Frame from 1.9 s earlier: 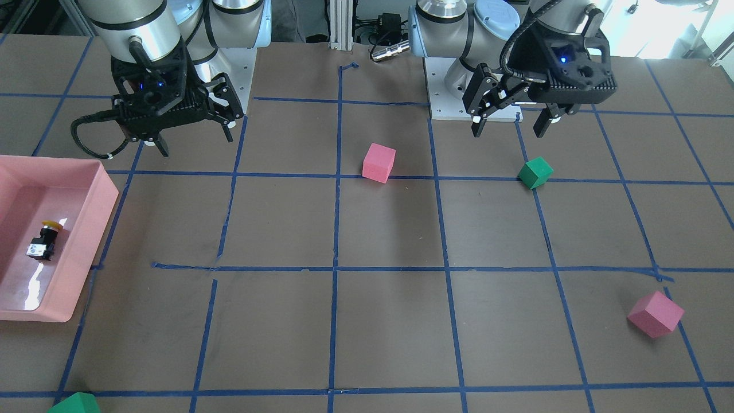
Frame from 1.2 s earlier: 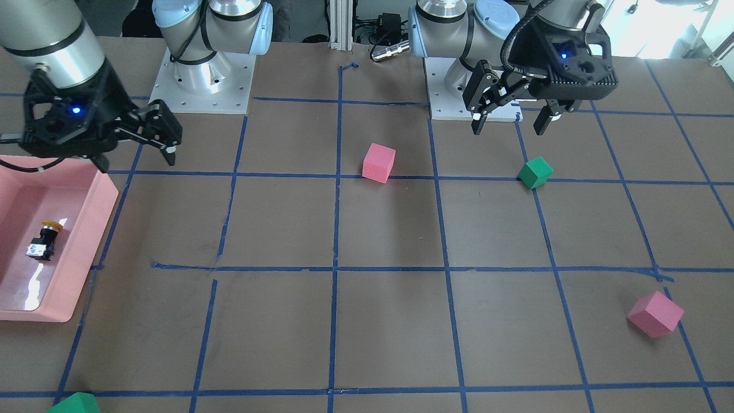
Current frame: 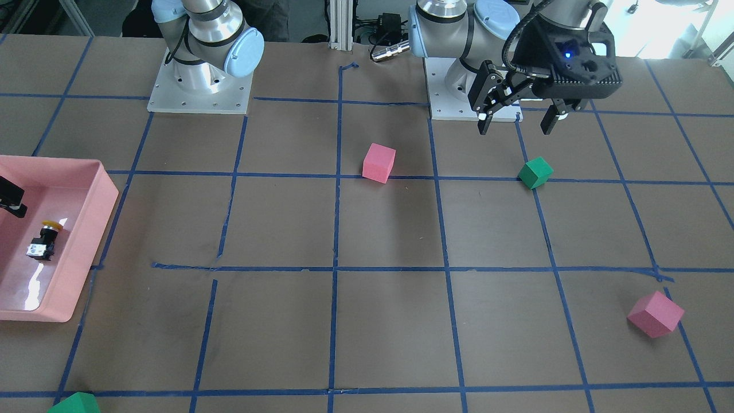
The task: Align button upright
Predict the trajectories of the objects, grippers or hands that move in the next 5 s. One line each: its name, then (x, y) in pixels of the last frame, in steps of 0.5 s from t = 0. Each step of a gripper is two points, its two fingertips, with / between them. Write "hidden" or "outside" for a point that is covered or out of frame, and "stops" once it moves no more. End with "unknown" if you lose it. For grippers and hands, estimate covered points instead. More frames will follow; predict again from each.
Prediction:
robot's right gripper: (22, 214)/outside (36, 223)/outside (37, 225)/outside (35, 232)/outside (43, 248)/outside (46, 255)/(1, 253) (46, 256)/(1, 254) (50, 254)/(6, 252) (58, 251)/(15, 250) (52, 251)/(23, 250) (43, 251)/(23, 250)

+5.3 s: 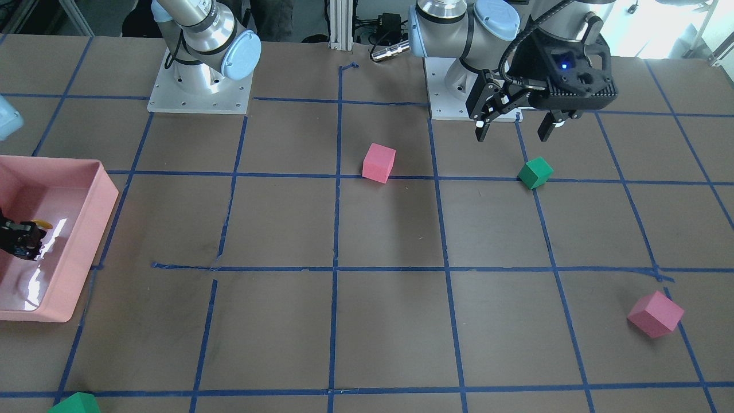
black push button with yellow cap: (33, 239) (55, 236) (86, 233) (178, 235) hidden hidden hidden hidden hidden (352, 263) (352, 263)
robot's right gripper: (28, 248)/(8, 247) (5, 234)/outside (95, 242)/(70, 246) (217, 240)/(194, 241) (303, 255)/(283, 257) (350, 262)/(332, 263) (359, 265)/(341, 268) (360, 266)/(342, 268) (363, 262)/(339, 266) (363, 244)/(317, 253) (253, 184)/(195, 187)

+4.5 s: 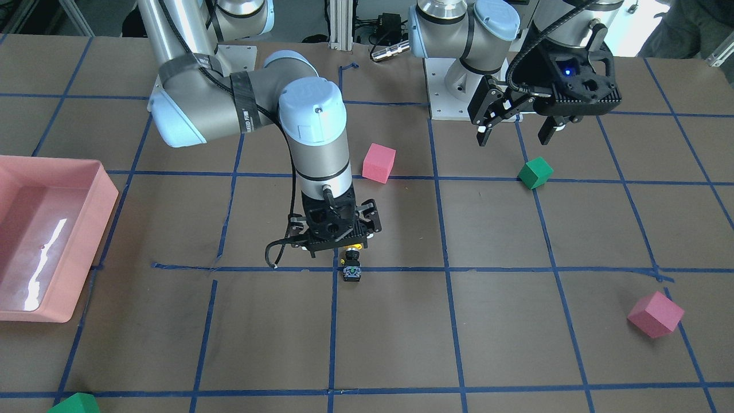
robot's left gripper: (537, 141)/(481, 143) (542, 149)/(485, 151) (533, 164)/(476, 167) (471, 211)/(420, 214) (418, 242)/(372, 247) (385, 254)/(344, 259) (377, 255)/(338, 260) (376, 252)/(343, 257) (371, 255)/(344, 257) (370, 258)/(345, 257) (367, 260)/(349, 259)
robot's right gripper: (361, 243)/(314, 252) (250, 181)/(191, 184) (211, 132)/(146, 133) (213, 132)/(148, 133) (212, 132)/(147, 132) (213, 134)/(149, 134) stops

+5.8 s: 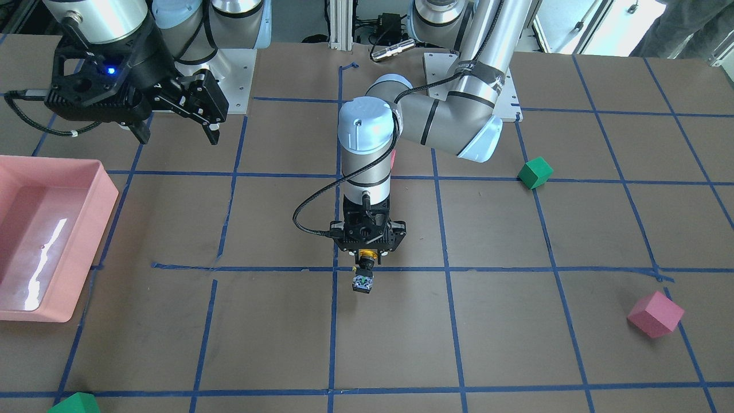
black push button with yellow cap: (364, 272) (348, 266) (332, 261) (328, 259) (334, 263) (338, 268) stops
robot's left gripper: (376, 260)/(357, 261) (358, 250)/(343, 259) (327, 247)/(322, 265) (313, 243)/(309, 261) (333, 251)/(329, 269) (334, 253)/(330, 272) (343, 248)/(335, 288) (356, 230)/(341, 275) (400, 178)/(376, 217) (452, 160)/(408, 180) (502, 178)/(447, 180)

